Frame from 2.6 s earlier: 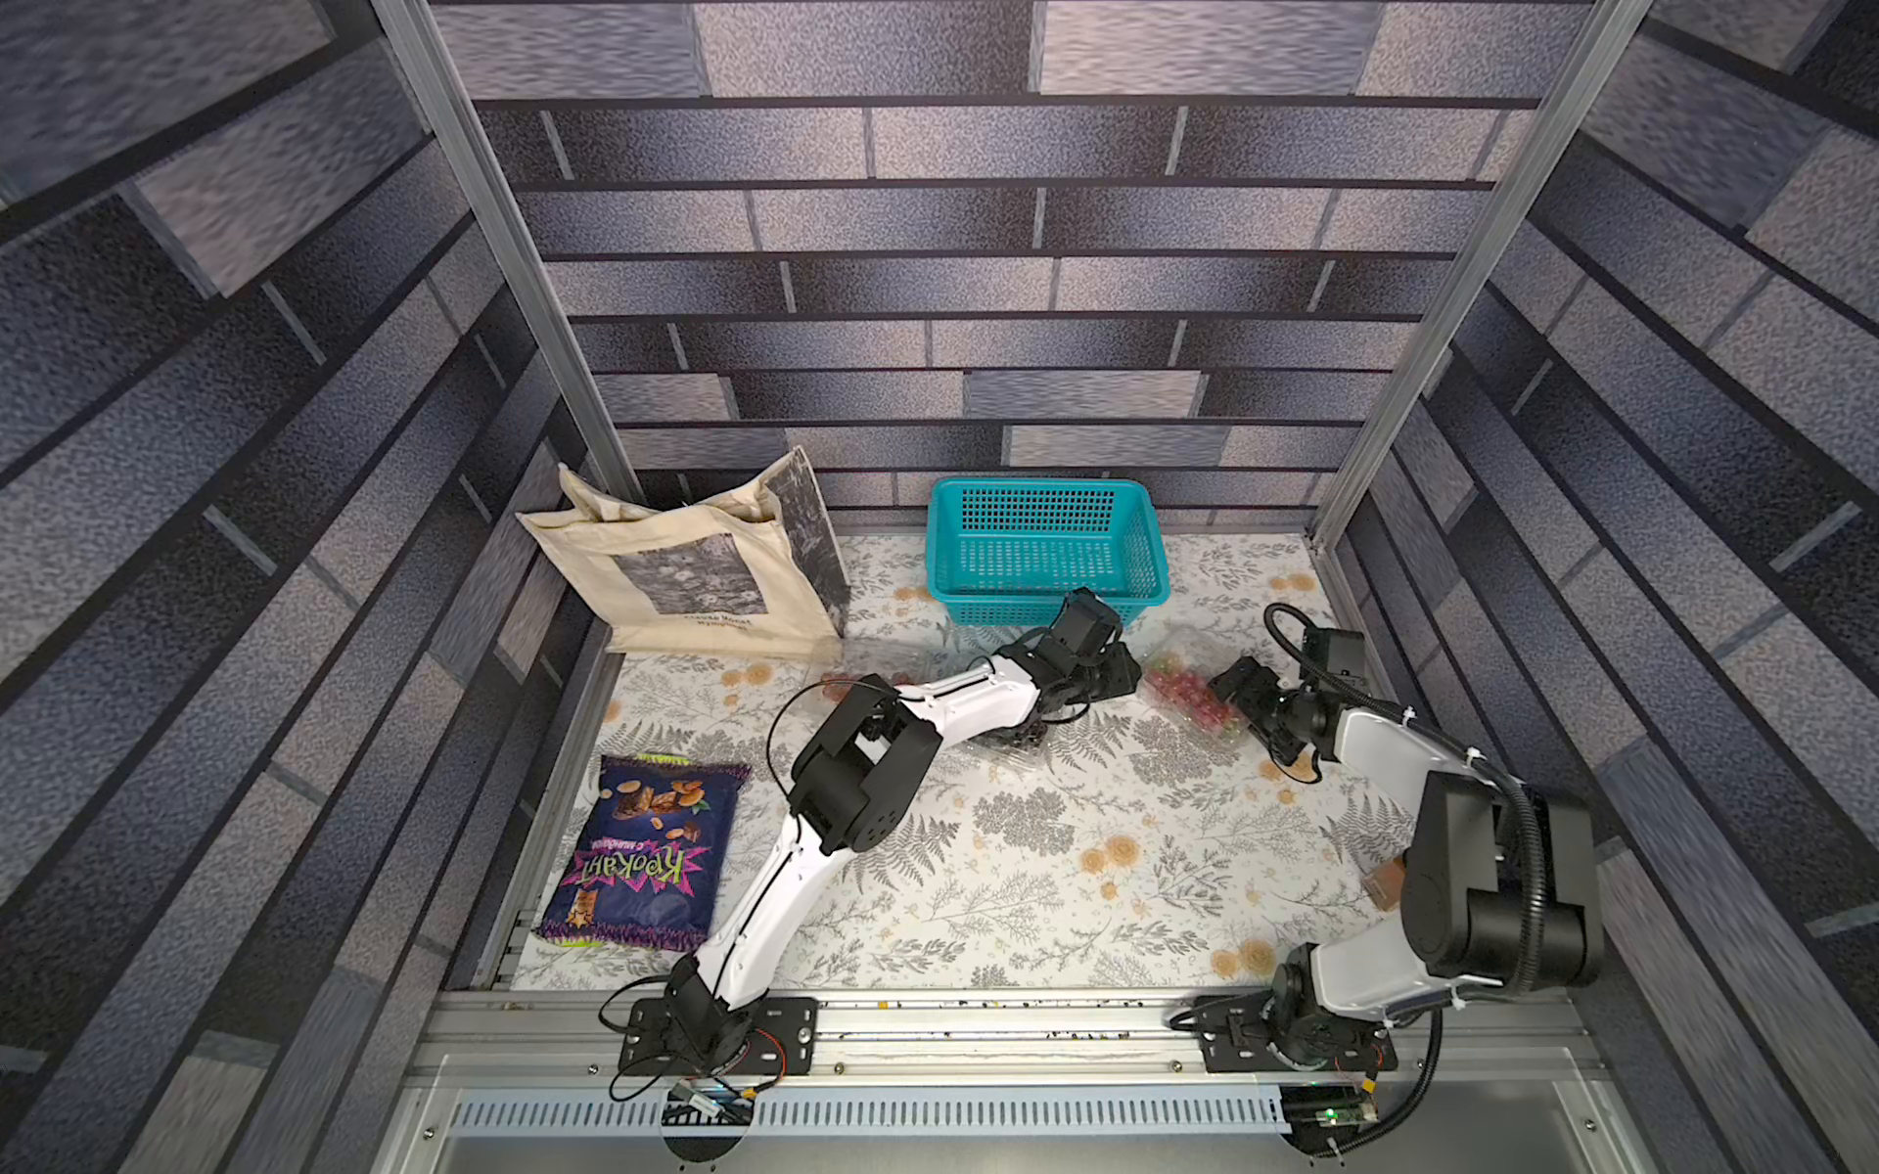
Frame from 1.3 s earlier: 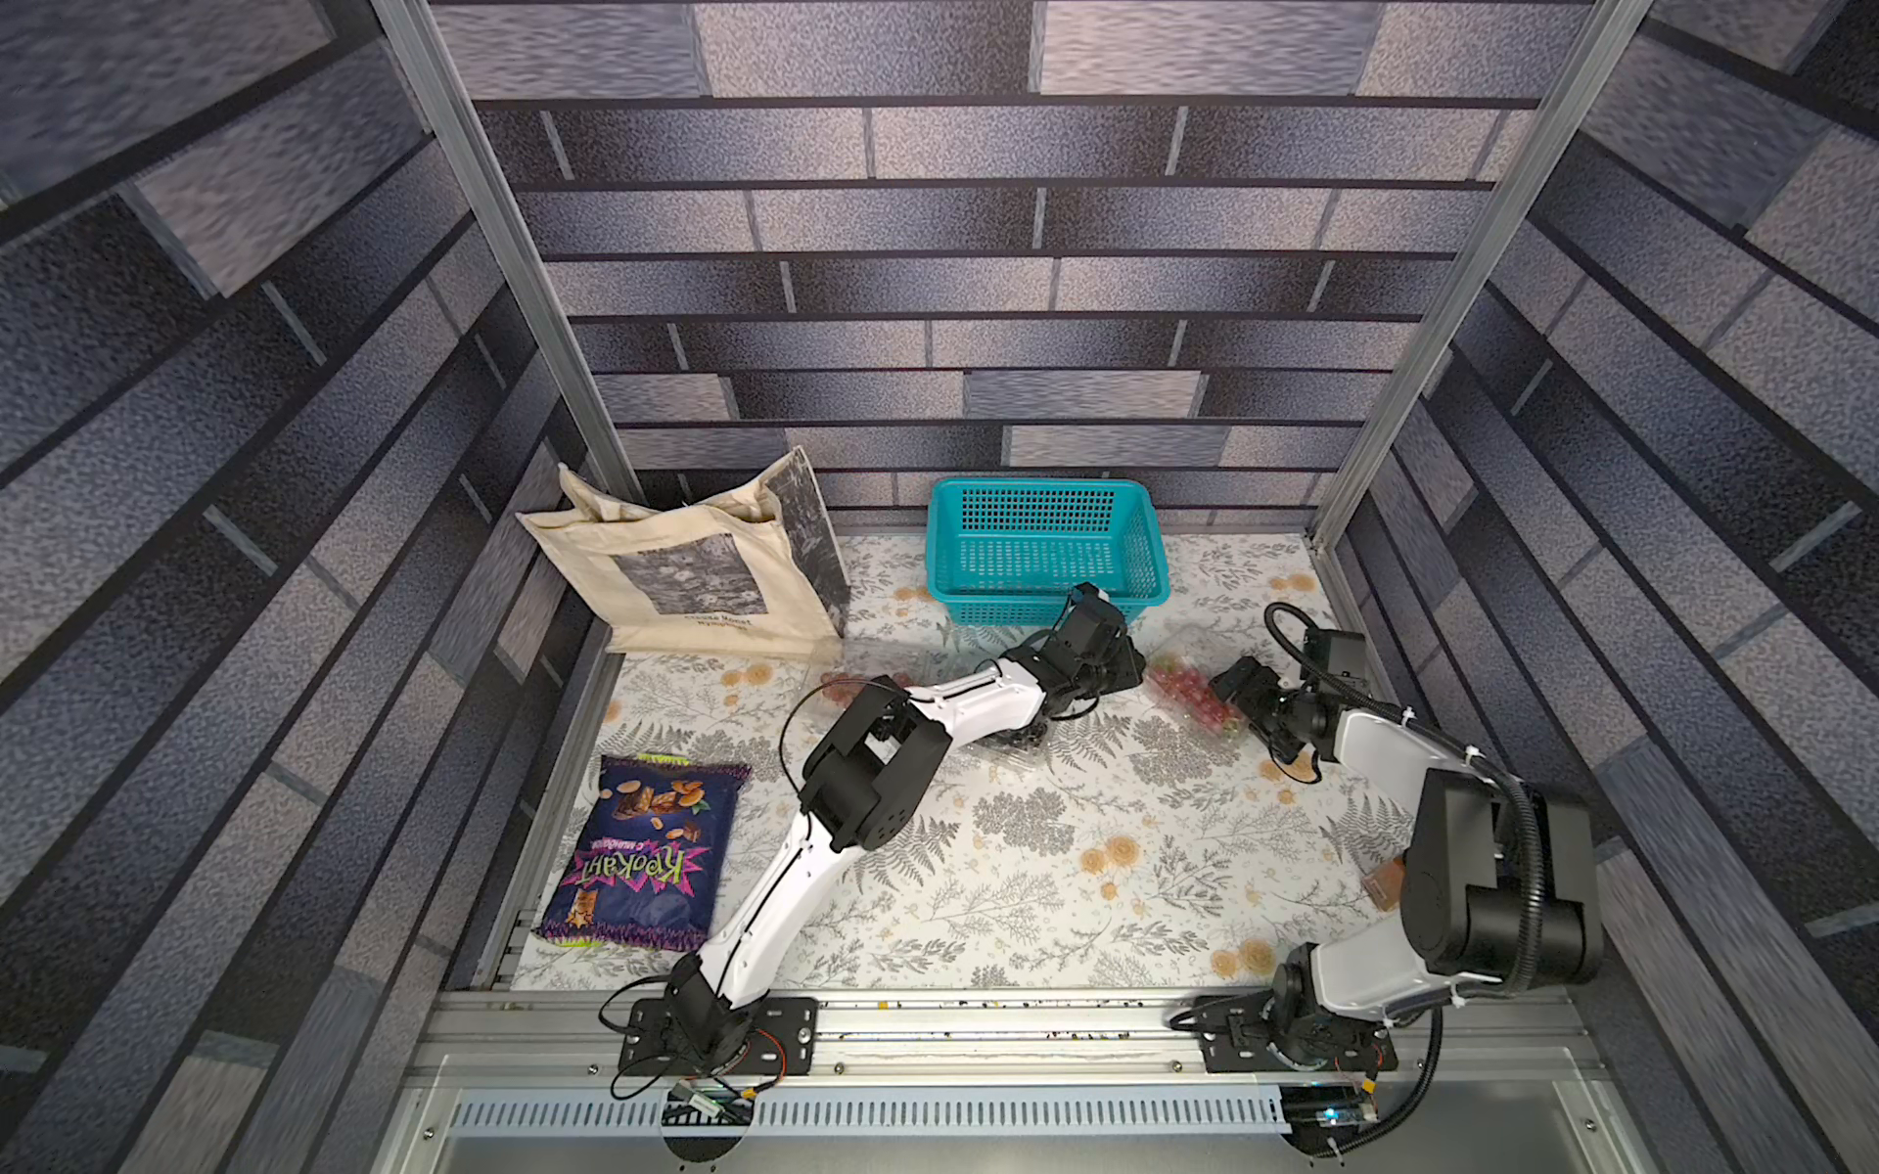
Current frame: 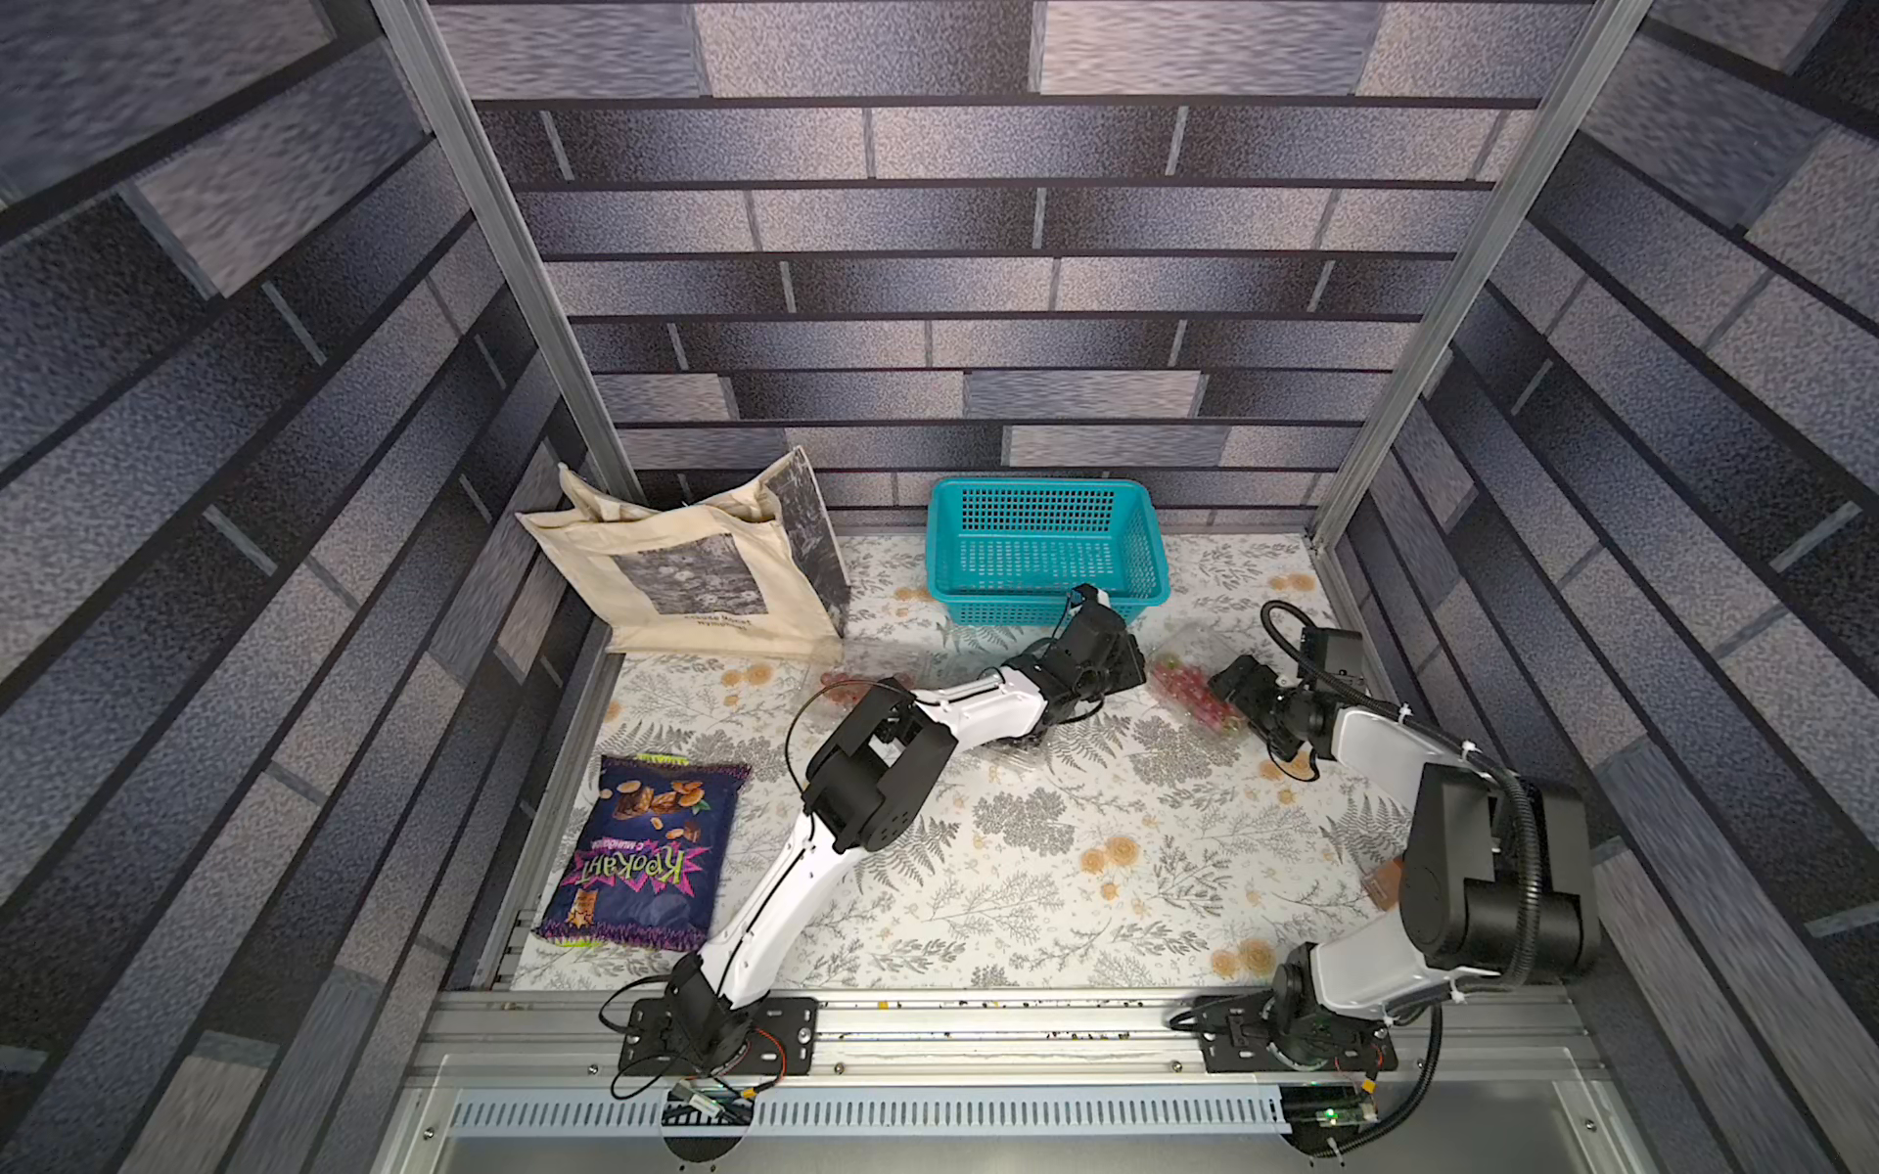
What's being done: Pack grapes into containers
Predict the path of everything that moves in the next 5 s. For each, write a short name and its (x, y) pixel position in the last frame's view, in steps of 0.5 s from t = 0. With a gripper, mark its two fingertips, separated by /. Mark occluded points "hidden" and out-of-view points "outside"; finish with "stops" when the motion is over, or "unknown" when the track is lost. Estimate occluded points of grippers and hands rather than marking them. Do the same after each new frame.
robot's left gripper: (1140, 662)/(1144, 661) (1106, 663)/(1147, 656) (1105, 611)/(1169, 605) (1060, 623)/(1125, 619) (1091, 621)/(1155, 619) (1145, 633)/(1205, 636) (1181, 656)/(1241, 662) (1176, 656)/(1234, 657) stops
robot's right gripper: (1209, 683)/(1252, 724) (1210, 683)/(1257, 727) (1215, 675)/(1262, 724) (1209, 659)/(1255, 706) (1230, 616)/(1276, 663) (1232, 696)/(1268, 748) (1248, 703)/(1266, 735) (1247, 700)/(1256, 720) (1248, 698)/(1253, 711) (1248, 693)/(1251, 700) (1247, 688)/(1249, 694)

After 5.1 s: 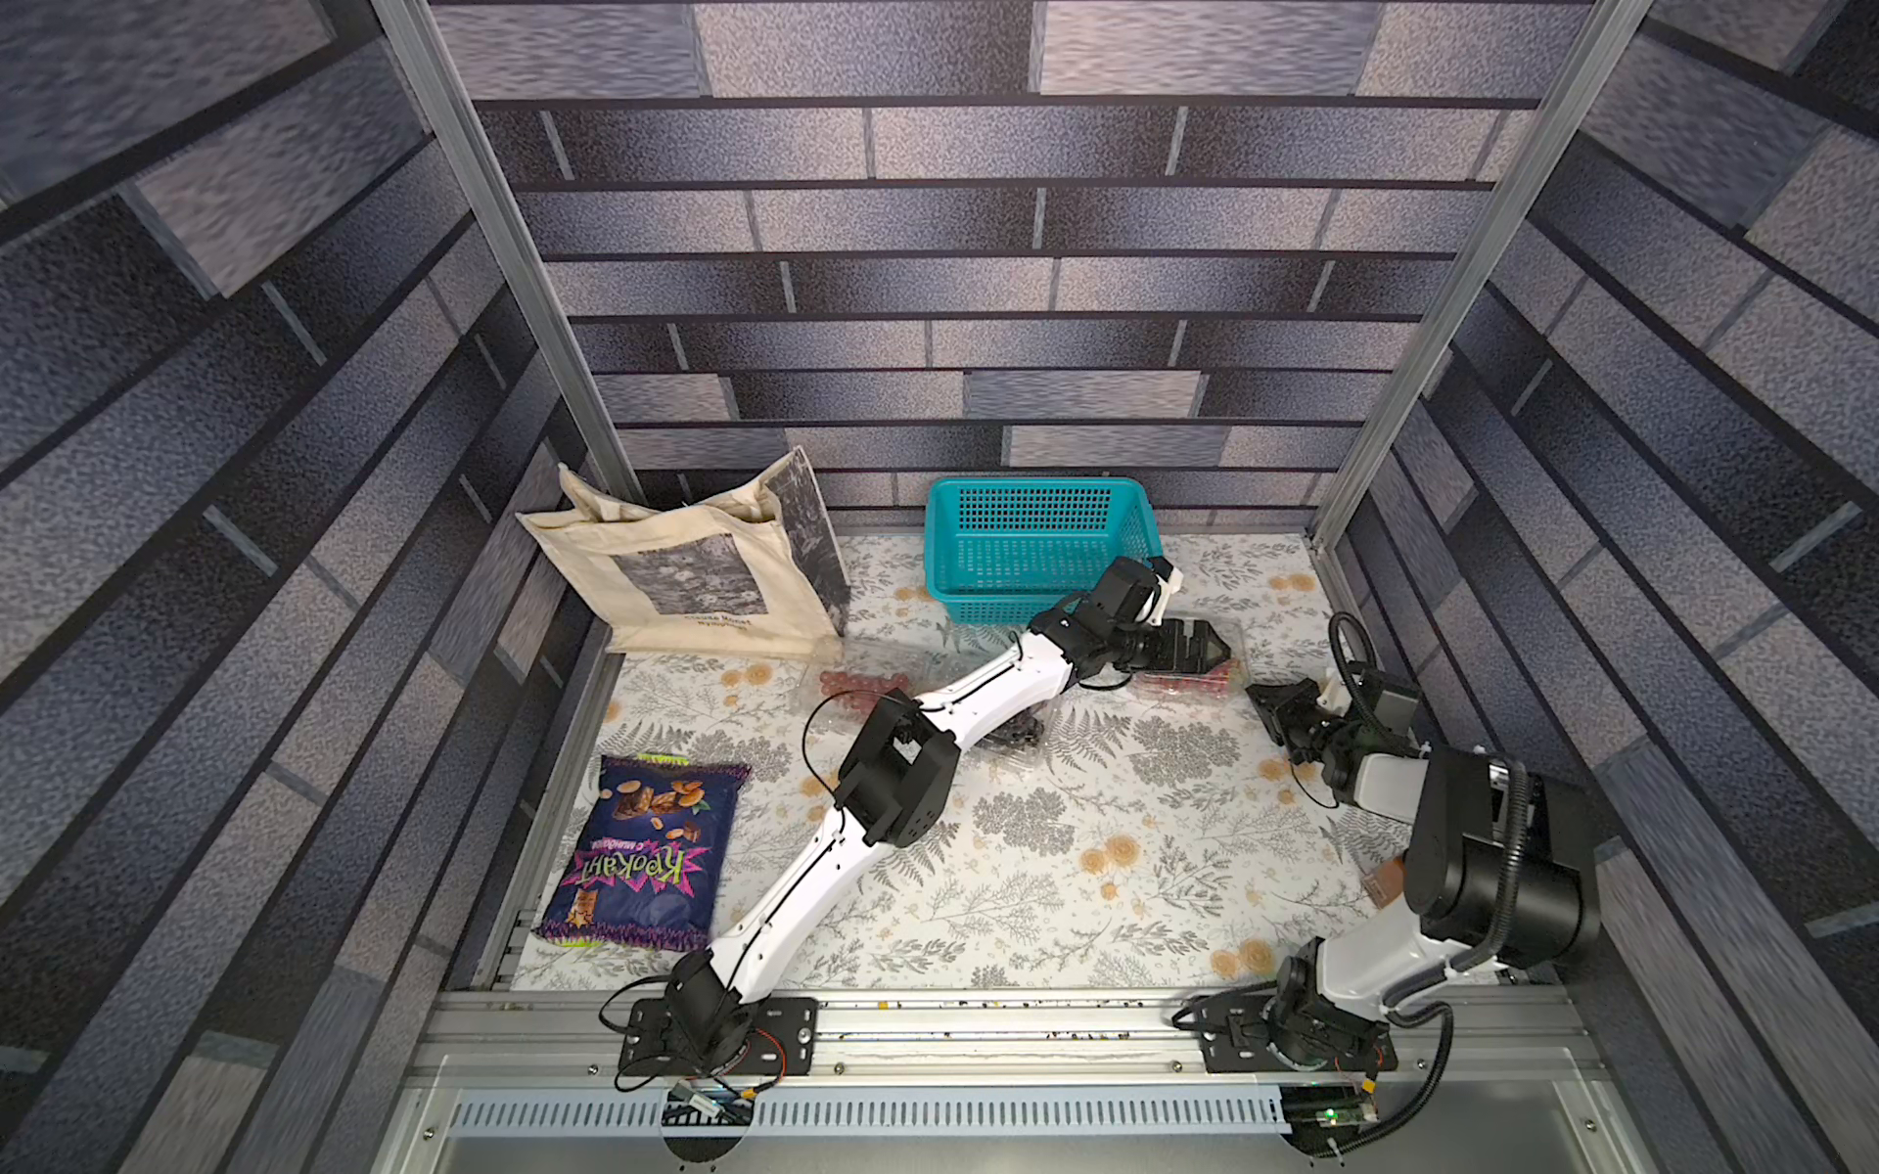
clear clamshell of red grapes: (1186, 669) (1185, 668) (1184, 667) (1183, 666) (1183, 666) (1181, 666) (1180, 666) (1175, 664) (1160, 666) (1140, 669) (1124, 672)
robot's left gripper: (1170, 653)/(1227, 652) (1169, 652)/(1225, 651) (1167, 651)/(1223, 650) (1166, 648)/(1221, 647) (1165, 648)/(1221, 647) (1162, 645)/(1217, 645) (1154, 638)/(1213, 644) (1065, 589)/(1131, 598) (895, 628)/(961, 622) (732, 647)/(807, 634) (677, 711)/(750, 689)
robot's right gripper: (1247, 688)/(1249, 694) (1245, 687)/(1248, 692) (1242, 684)/(1245, 693) (1242, 682)/(1243, 688) (1240, 684)/(1242, 689) (1239, 685)/(1244, 701) (1249, 657)/(1272, 706) (1222, 604)/(1263, 648) (1136, 609)/(1186, 636) (1209, 595)/(1274, 627) (1243, 691)/(1317, 717)

